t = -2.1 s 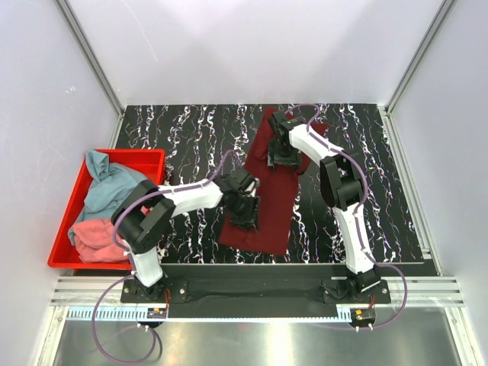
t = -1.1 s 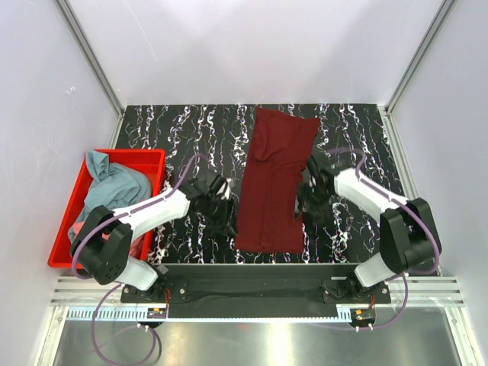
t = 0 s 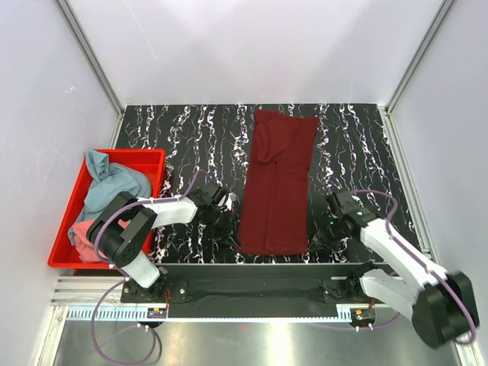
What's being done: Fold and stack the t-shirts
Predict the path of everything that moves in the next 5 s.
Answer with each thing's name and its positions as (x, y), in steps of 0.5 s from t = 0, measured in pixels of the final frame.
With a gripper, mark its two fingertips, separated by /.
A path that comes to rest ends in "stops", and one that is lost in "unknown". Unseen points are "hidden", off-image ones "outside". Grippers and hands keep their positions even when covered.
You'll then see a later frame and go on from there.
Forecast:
maroon t-shirt: (278, 182) (276, 189) stops
robot's left gripper: (239, 246)/(239, 246) (231, 255)/(238, 255) (249, 146)/(255, 144) (253, 133)/(259, 131) (250, 120)/(256, 118) (253, 125)/(259, 122) (253, 133)/(259, 129) (257, 138)/(262, 135) (268, 133)/(273, 130) (277, 135)/(283, 132) (259, 139)/(267, 138)
robot's right gripper: (308, 249)/(308, 249) (304, 251)/(312, 256) (296, 212)/(313, 219) (306, 201)/(325, 207) (312, 203)/(331, 210) (316, 203)/(334, 210) (318, 205)/(336, 212) (318, 208)/(335, 215) (318, 209)/(335, 217) (319, 210)/(337, 217) (304, 187)/(318, 196)

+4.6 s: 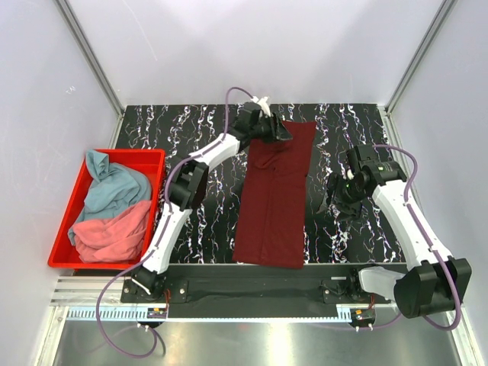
robot's left gripper: (283, 138)/(290, 136) (249, 133)/(257, 132) (253, 151)/(263, 153) (252, 159)/(261, 160) (260, 161)/(266, 162) (261, 165)/(263, 165) (266, 162)/(268, 163) (282, 160)/(285, 161) (276, 170)/(280, 170) (235, 168)/(242, 168) (228, 237)/(237, 236)
robot's right gripper: (319, 211)/(336, 219) (296, 165)/(310, 176) (286, 133)/(295, 144) (287, 141)/(294, 149) (289, 146)/(291, 148) (286, 132)/(286, 132) (285, 131)/(285, 131) (290, 131)/(290, 131) (297, 130)/(302, 136) (307, 155)/(319, 163) (299, 234)/(312, 242)

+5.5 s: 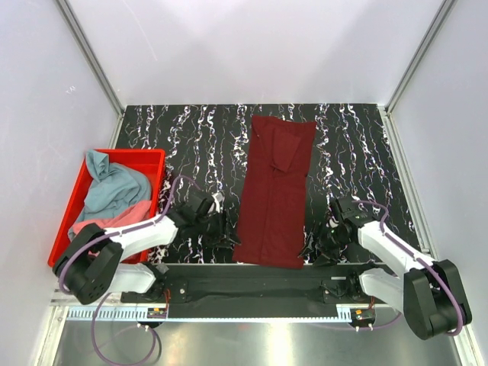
maroon t-shirt: (274, 191) (274, 191) (274, 191) (274, 191) (274, 192) (274, 194) (275, 185) (277, 172) stops
robot's left gripper: (231, 246)/(240, 243) (233, 252)/(242, 249) (234, 253)/(241, 251) (234, 254)/(241, 252) (237, 256)/(237, 256) (234, 258)/(234, 258) (239, 241)/(239, 241) (246, 180)/(246, 180) (249, 176)/(249, 176) (245, 174)/(250, 172) (244, 177)/(249, 175)
robot's right gripper: (299, 256)/(312, 265) (300, 259)/(310, 266) (299, 260)/(307, 266) (297, 256)/(300, 259) (297, 255)/(297, 255) (299, 259)/(299, 259) (301, 254)/(301, 254) (301, 193)/(301, 193) (301, 185)/(301, 185) (303, 177)/(308, 180) (299, 179)/(309, 184)

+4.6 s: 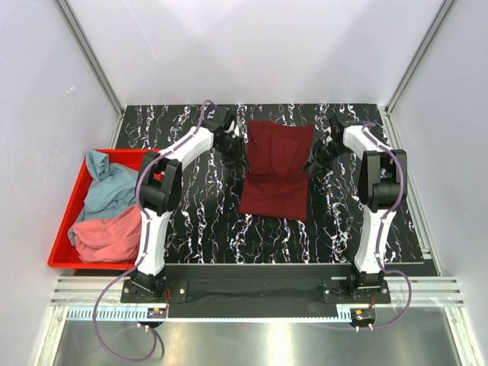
robot's left gripper: (243, 170)/(248, 168) (247, 183)/(252, 182) (244, 208)/(246, 207) (241, 204)/(244, 203) (261, 184)/(263, 183) (246, 175)/(249, 173) (225, 202)/(235, 199) (222, 218)/(233, 213) (225, 217)/(234, 210) (227, 216)/(235, 209) (231, 212)/(232, 211)
robot's right gripper: (302, 172)/(308, 177) (296, 185)/(302, 188) (295, 220)/(295, 220) (295, 201)/(298, 203) (299, 183)/(300, 184) (302, 178)/(304, 180) (297, 201)/(312, 212) (287, 218)/(304, 232) (287, 214)/(295, 223) (285, 214)/(294, 224) (286, 217)/(295, 228)

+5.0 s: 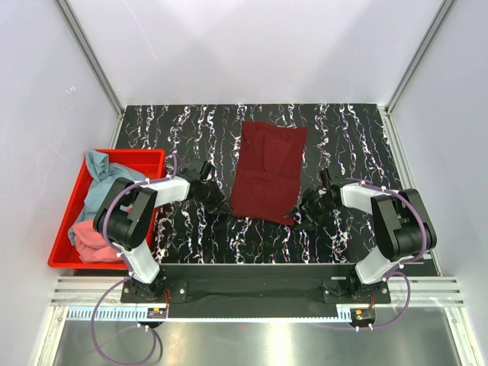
maroon t-shirt: (268, 172) (269, 172) (266, 183) (261, 197) (261, 184) (260, 179) stops
robot's left gripper: (231, 212)/(232, 211) (232, 212)/(233, 211) (233, 226)/(234, 226) (227, 237)/(227, 237) (227, 185)/(228, 184) (234, 158)/(234, 158) (231, 138)/(238, 135) (224, 135)/(233, 131) (228, 147)/(236, 146) (230, 154)/(238, 152) (231, 157)/(239, 156)
robot's right gripper: (286, 217)/(296, 228) (288, 221)/(291, 224) (293, 228)/(293, 228) (297, 242)/(297, 242) (294, 189)/(294, 189) (292, 167)/(292, 167) (288, 149)/(295, 154) (294, 141)/(304, 148) (289, 152)/(298, 156) (289, 154)/(295, 157) (287, 156)/(293, 158)

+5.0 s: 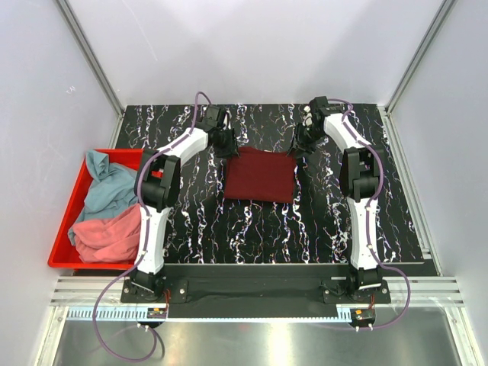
maroon t-shirt: (260, 176) (260, 176) (260, 166) (259, 152) (259, 150) (258, 149) (257, 150) (257, 151) (250, 153) (280, 145) (325, 135)
robot's left gripper: (231, 157)/(239, 156) (237, 156)/(237, 156) (239, 136)/(239, 136) (233, 131)/(242, 129) (224, 107)/(234, 105) (230, 147)/(236, 145) (224, 162)/(233, 158) (214, 145)/(225, 142) (209, 165)/(220, 161) (205, 174)/(216, 170) (204, 186)/(216, 183)
robot's right gripper: (287, 156)/(293, 158) (291, 157)/(291, 157) (291, 145)/(291, 145) (287, 133)/(293, 136) (290, 131)/(299, 135) (281, 148)/(282, 149) (281, 143)/(298, 148) (277, 141)/(294, 146) (272, 141)/(277, 143) (289, 134)/(289, 134) (348, 116)/(348, 116)

